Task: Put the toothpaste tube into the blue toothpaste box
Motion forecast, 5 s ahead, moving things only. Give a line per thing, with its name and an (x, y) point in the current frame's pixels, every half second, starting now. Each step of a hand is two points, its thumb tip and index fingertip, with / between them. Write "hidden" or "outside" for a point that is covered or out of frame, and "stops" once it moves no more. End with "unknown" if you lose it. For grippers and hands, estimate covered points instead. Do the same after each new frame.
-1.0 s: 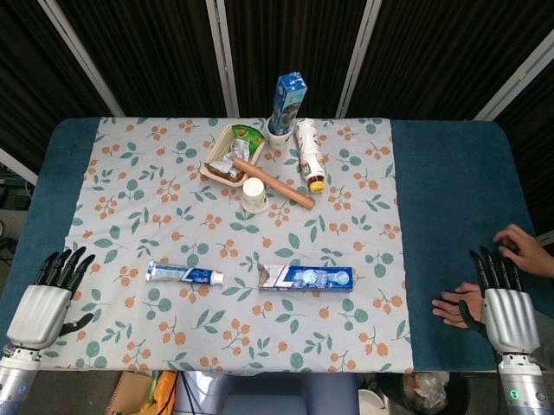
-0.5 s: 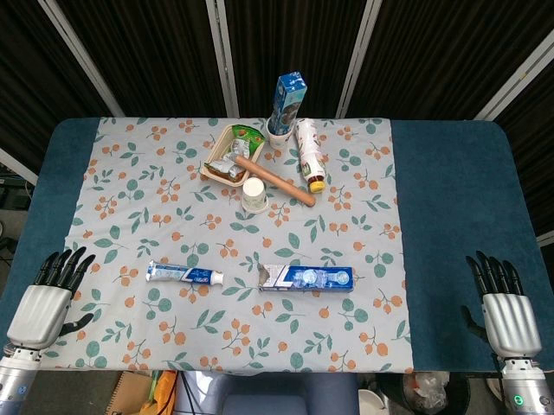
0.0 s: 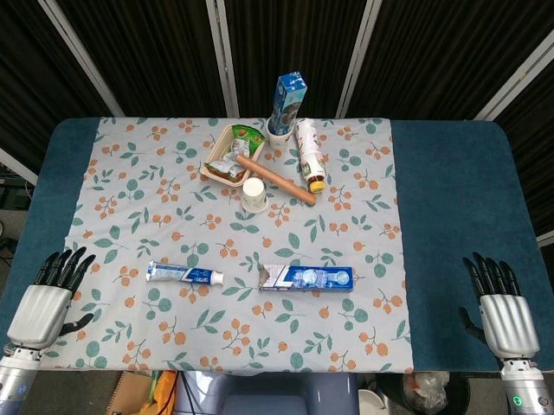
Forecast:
blue and white toothpaste tube: (184, 274) (184, 274) (184, 274) (184, 274) (184, 274) (184, 274) (184, 274) (184, 274) (193, 265) (220, 231) (252, 230)
blue and white toothpaste box: (306, 278) (306, 278) (306, 278) (306, 278) (304, 286) (304, 280) (317, 269) (326, 264) (331, 263) (335, 266) (338, 270)
left robot hand: (92, 316)/(94, 256) (92, 317)/(93, 257) (92, 317)/(93, 256) (91, 315)/(93, 254) (93, 316)/(95, 255) (109, 299)/(115, 256) (150, 284)/(159, 251) (167, 283)/(177, 256) (174, 275)/(186, 249) (193, 245)/(215, 215) (224, 239)/(249, 214)
right robot hand: (461, 308)/(464, 259) (412, 305)/(407, 255) (330, 304)/(316, 257) (294, 300)/(281, 257) (293, 299)/(286, 268) (291, 291)/(286, 262) (304, 279)/(300, 249) (312, 275)/(308, 244) (318, 274)/(315, 243) (322, 277)/(319, 245) (325, 278)/(322, 246)

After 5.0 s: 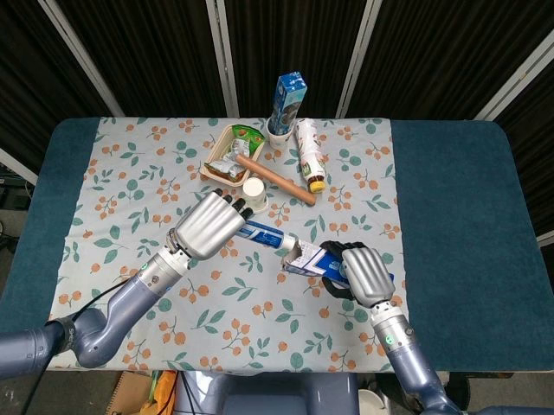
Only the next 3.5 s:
blue and white toothpaste tube: (252, 230) (257, 230) (257, 235) (261, 242) hidden hidden hidden hidden
blue and white toothpaste box: (338, 270) (338, 269) (337, 269) (342, 266) (356, 258) (373, 249) (387, 253) (367, 270)
left robot hand: (224, 239)/(249, 214) (229, 239)/(254, 214) (229, 242)/(254, 218) (257, 248)/(282, 223) (318, 247)/(345, 219) (344, 247)/(374, 220) (251, 256)/(277, 223) (144, 283)/(155, 237)
right robot hand: (325, 278)/(322, 246) (327, 277)/(326, 244) (326, 277)/(325, 244) (329, 273)/(332, 240) (339, 263)/(351, 229) (364, 252)/(381, 223) (380, 254)/(394, 225) (360, 276)/(366, 246)

